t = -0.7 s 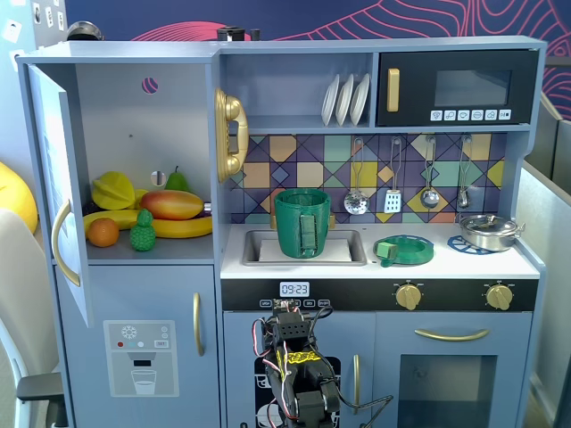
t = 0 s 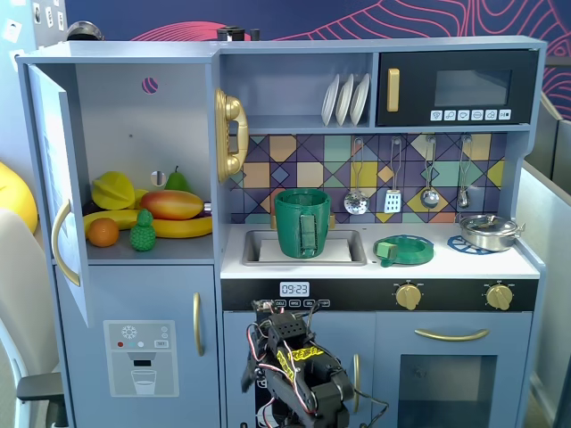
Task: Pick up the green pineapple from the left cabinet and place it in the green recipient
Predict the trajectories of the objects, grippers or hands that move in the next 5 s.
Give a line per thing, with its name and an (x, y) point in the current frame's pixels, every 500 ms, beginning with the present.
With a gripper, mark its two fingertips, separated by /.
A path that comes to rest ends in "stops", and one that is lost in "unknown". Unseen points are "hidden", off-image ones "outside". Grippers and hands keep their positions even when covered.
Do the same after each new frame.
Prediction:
green toy pineapple: (143, 232) (143, 232) (143, 232) (143, 232) (143, 232) (143, 232) (143, 232) (143, 232) (142, 231) (142, 224) (178, 200)
gripper: (269, 383)/(253, 386) (224, 309)/(207, 313) (198, 256)/(178, 261) (186, 234)/(164, 242) (175, 223)/(152, 231) (172, 220)/(145, 228) (165, 219)/(137, 227) (155, 223)/(126, 233) (143, 219)/(115, 230) (140, 215)/(133, 218) (170, 176)/(162, 182)

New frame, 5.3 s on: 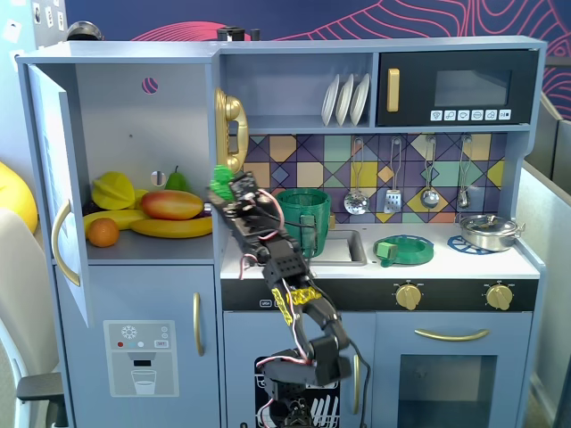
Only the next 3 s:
green toy pineapple: (223, 184) (262, 185) hidden hidden hidden hidden hidden
gripper: (224, 167)/(216, 171) (274, 165)/(266, 167) (308, 160)/(300, 161) (321, 165)/(313, 165) (315, 158)/(296, 158) (306, 156)/(286, 155) (293, 232)/(272, 232)

